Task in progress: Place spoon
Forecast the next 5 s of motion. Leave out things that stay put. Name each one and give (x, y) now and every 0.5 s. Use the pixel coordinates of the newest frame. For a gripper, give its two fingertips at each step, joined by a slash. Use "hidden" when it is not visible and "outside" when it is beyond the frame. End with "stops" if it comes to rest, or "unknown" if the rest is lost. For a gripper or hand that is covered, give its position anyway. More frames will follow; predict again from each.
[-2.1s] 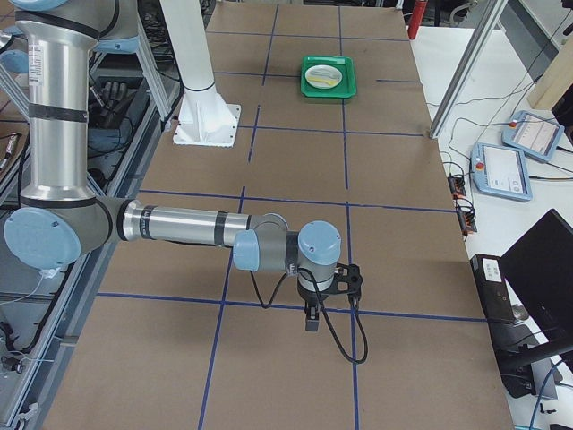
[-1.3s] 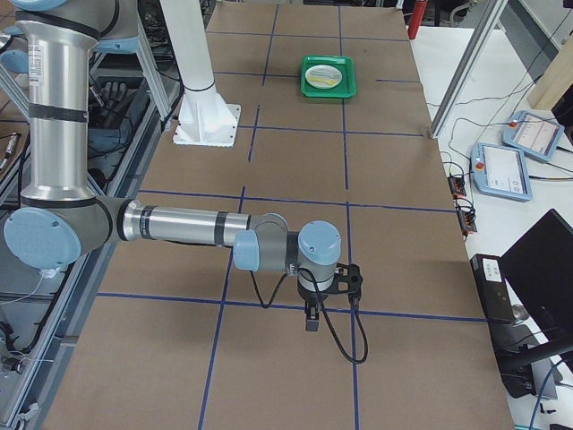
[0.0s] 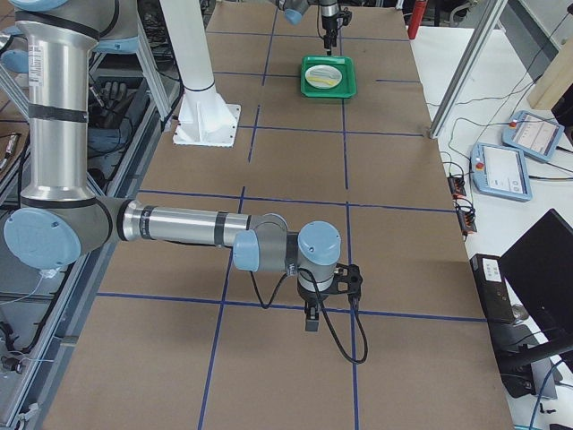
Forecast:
yellow plastic spoon: (323, 80) (323, 80) (323, 80) (323, 80) (324, 79) (324, 79) (324, 79) (330, 82) (335, 84) (331, 88) hidden
robot's left gripper: (332, 50)/(327, 58) (326, 70)/(322, 77) (322, 76)/(318, 83) (320, 80)/(317, 85) (321, 81)/(318, 86) (320, 84)/(318, 85) (320, 82)/(319, 83) (325, 79)/(325, 81) (329, 88)/(329, 90) (324, 94)/(325, 95) (323, 94)/(324, 96)

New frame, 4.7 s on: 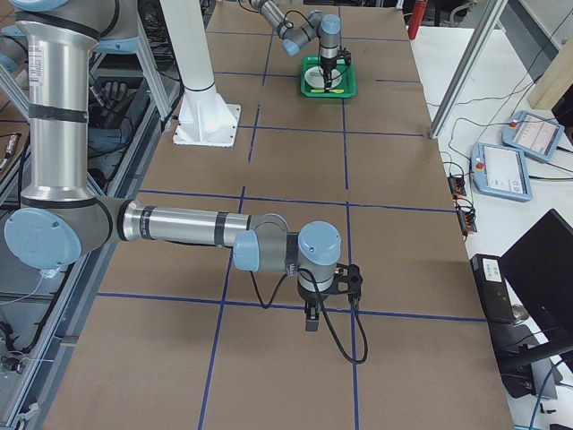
robot's left gripper: (324, 94)/(324, 96) (324, 93)/(324, 97) (329, 81)/(331, 88) (336, 56)/(338, 64) (342, 23)/(339, 33) outside/(326, 5) outside stops

